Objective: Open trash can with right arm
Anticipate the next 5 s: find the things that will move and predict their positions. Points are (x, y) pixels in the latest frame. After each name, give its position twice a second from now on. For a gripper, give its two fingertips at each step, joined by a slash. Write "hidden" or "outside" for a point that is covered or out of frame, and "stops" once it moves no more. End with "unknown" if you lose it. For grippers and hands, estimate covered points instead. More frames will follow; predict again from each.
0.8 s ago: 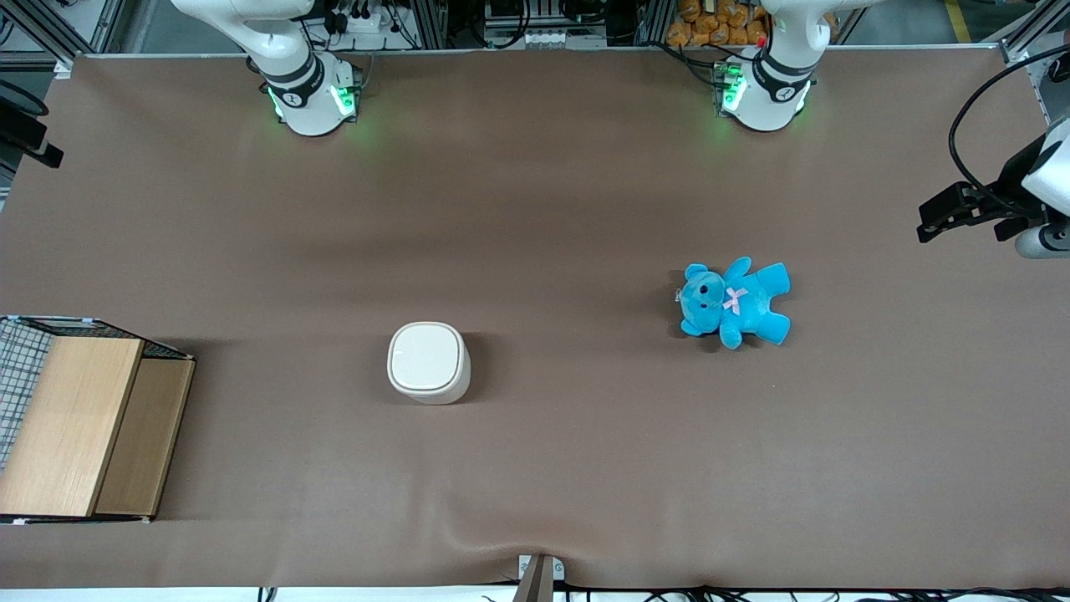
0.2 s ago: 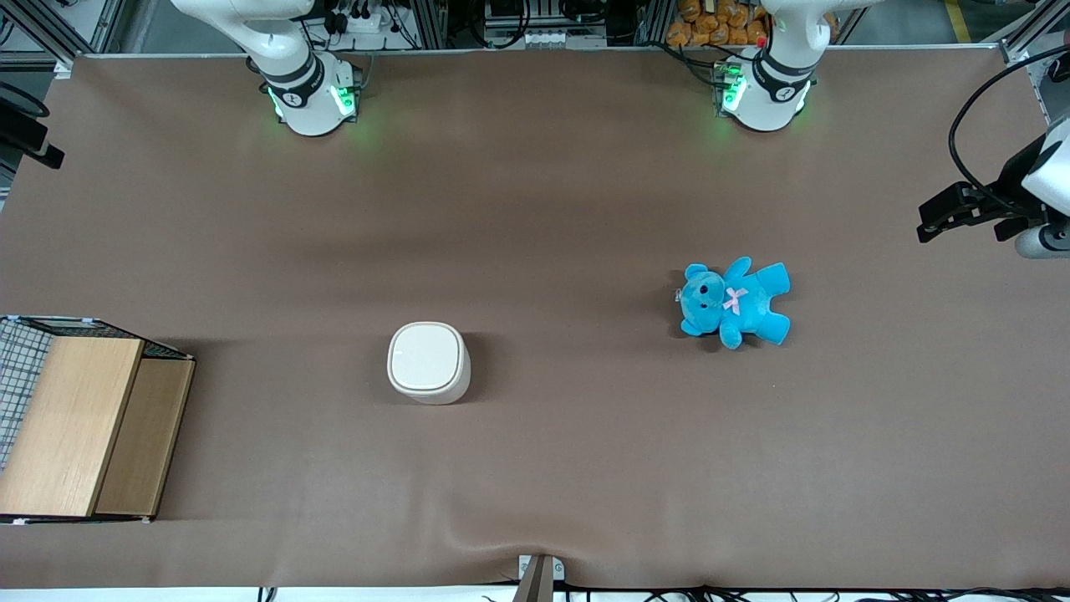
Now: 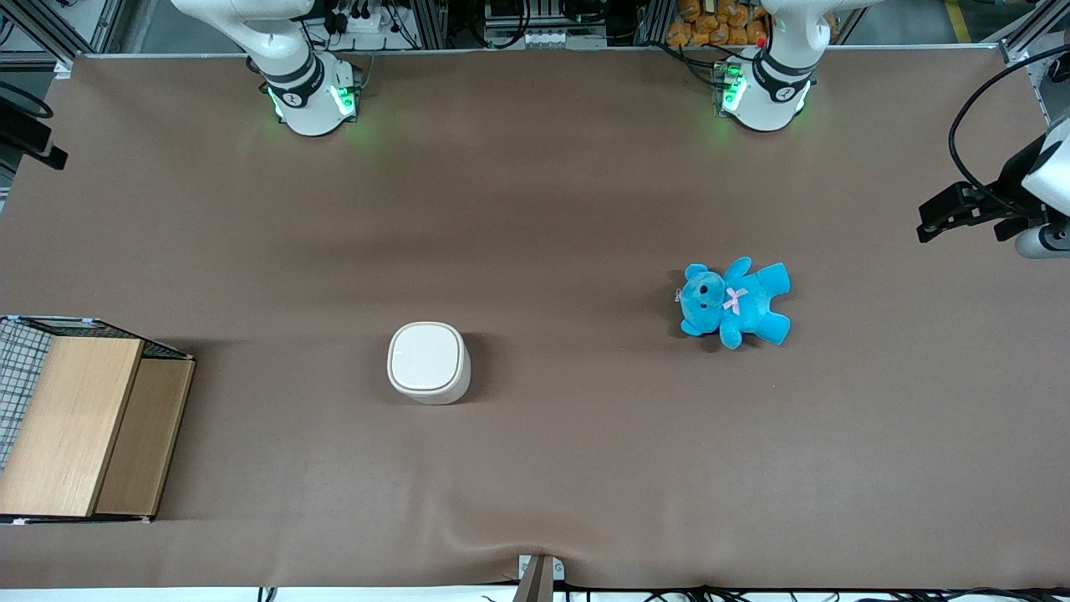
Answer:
left gripper: (67, 155)/(64, 167) (188, 224)/(186, 235) (285, 273)/(284, 284) (381, 323)/(381, 333) (413, 335)/(413, 345) (423, 339)/(423, 349) (424, 340)/(424, 351) (425, 342)/(425, 352) (408, 329)/(408, 341) (310, 322)/(310, 336) (209, 315)/(209, 330)

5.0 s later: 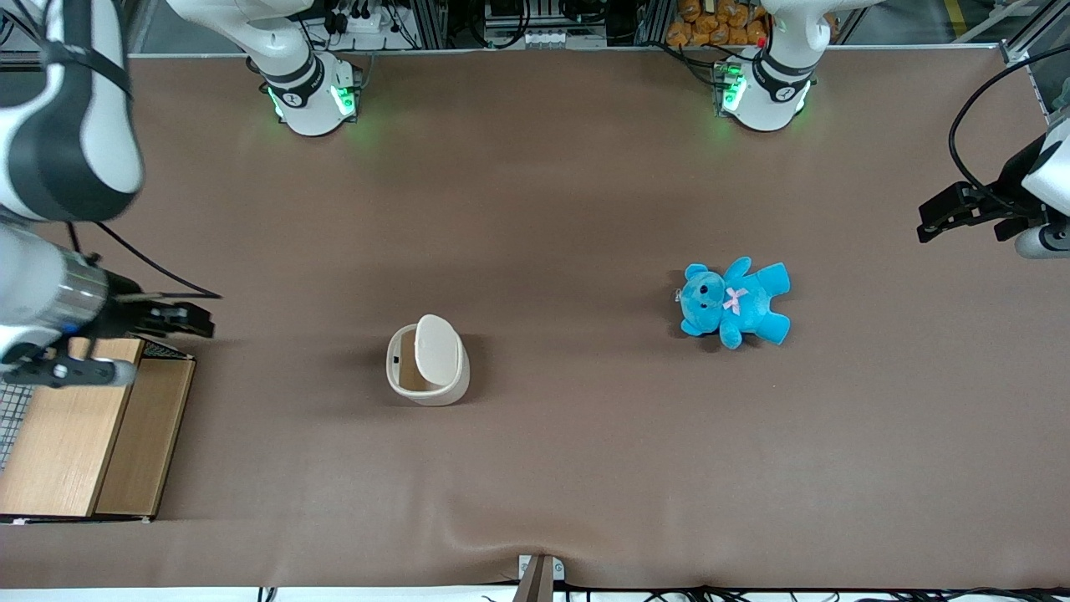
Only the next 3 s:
left gripper: (212, 318)/(212, 333) (134, 249)/(133, 261) (70, 162)/(66, 174) (50, 124)/(45, 137) (59, 138)/(54, 151) (60, 147)/(55, 159) (57, 148)/(52, 160)

